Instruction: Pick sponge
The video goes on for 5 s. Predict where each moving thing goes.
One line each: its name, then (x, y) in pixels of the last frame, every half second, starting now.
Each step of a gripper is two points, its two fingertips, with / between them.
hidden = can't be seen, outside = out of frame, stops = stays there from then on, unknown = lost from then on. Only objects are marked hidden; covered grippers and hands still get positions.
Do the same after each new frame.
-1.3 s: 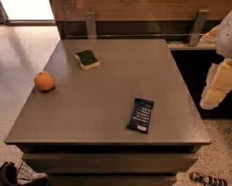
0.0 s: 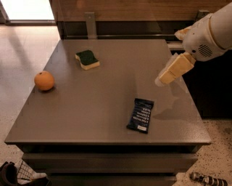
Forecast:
robot gripper: (157, 83)/(175, 34) (139, 74)/(162, 31) (127, 69)/(152, 28) (125, 68)/(150, 28) (120, 66)/(146, 30) (113, 64)/(139, 33) (105, 64)/(130, 36) (96, 64)/(120, 40) (89, 65)/(112, 41) (82, 68)/(107, 45) (78, 71)/(103, 48)

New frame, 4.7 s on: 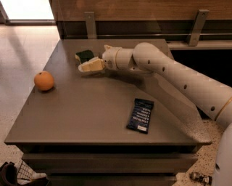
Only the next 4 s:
green and yellow sponge: (87, 60) (87, 60) (87, 60) (87, 60) (84, 60) (84, 60) (83, 60) (83, 58) (85, 52)
robot gripper: (80, 69)/(105, 46) (77, 72)/(103, 49) (76, 73)/(103, 51) (76, 72)/(99, 53) (78, 67)/(91, 56) (78, 66)/(90, 56) (79, 66)/(90, 56) (79, 64)/(90, 54) (80, 59)/(92, 48)

